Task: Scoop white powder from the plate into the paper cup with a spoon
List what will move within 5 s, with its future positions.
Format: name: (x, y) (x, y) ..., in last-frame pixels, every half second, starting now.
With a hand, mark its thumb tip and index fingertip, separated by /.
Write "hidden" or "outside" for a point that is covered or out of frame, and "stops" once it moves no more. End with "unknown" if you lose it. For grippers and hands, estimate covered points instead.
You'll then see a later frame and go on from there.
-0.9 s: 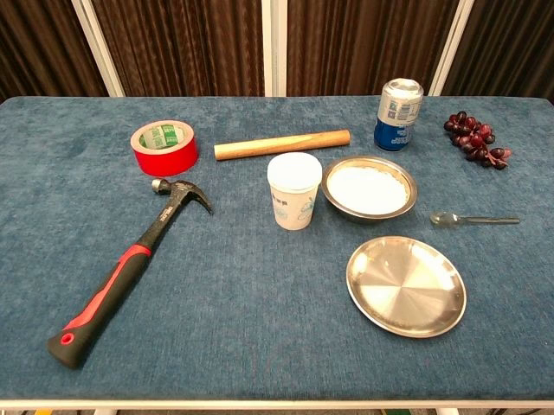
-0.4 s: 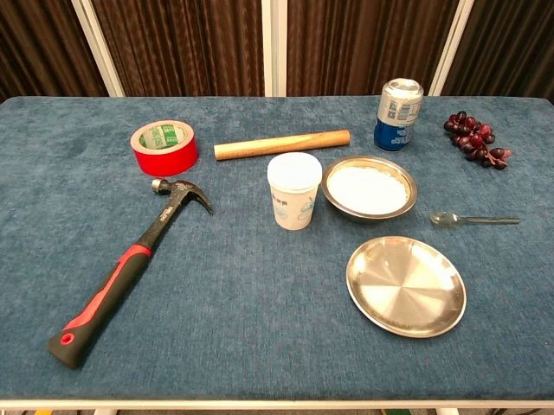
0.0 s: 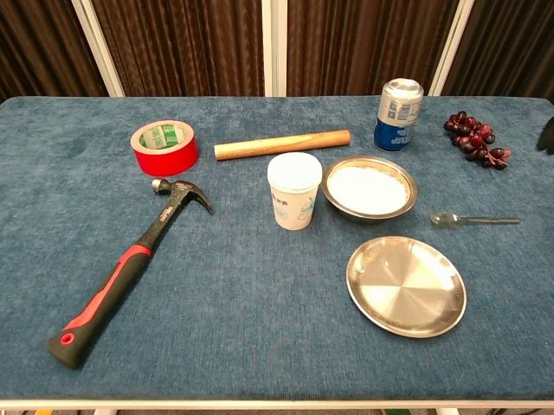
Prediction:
clear plastic spoon: (473, 220) (473, 220) (473, 220) (474, 221) (471, 219) (487, 184) (445, 158) (401, 160) (381, 168) (391, 168) (395, 150)
five-fingered robot hand: (552, 177)/(550, 153) (506, 219)/(501, 201) (487, 225)/(491, 214) (483, 227)/(489, 217) (482, 225)/(491, 217) (503, 187)/(510, 178) (461, 156)/(457, 150) (418, 155)/(409, 152) (392, 164)/(385, 161) (407, 165)/(399, 160) (414, 148)/(405, 142)

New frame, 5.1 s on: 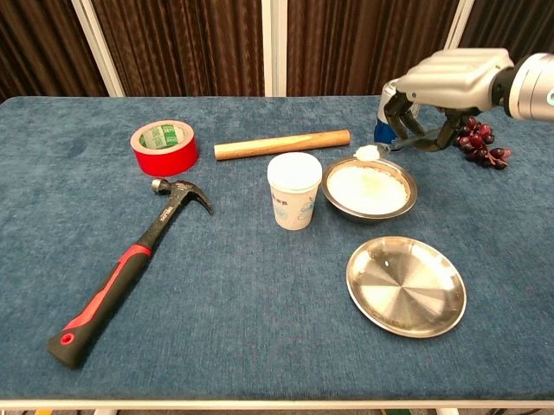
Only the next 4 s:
clear plastic spoon: (396, 145) (348, 128) (318, 144) (307, 141) (305, 135) (321, 128) (372, 151) (401, 243) (401, 281)
five-fingered robot hand: (415, 144)/(405, 138) (364, 126)/(355, 121) (331, 135)/(322, 131) (321, 124)/(310, 121) (319, 118)/(307, 115) (337, 118)/(327, 113) (389, 151)/(380, 142) (410, 247)/(400, 236) (440, 251)/(423, 222)

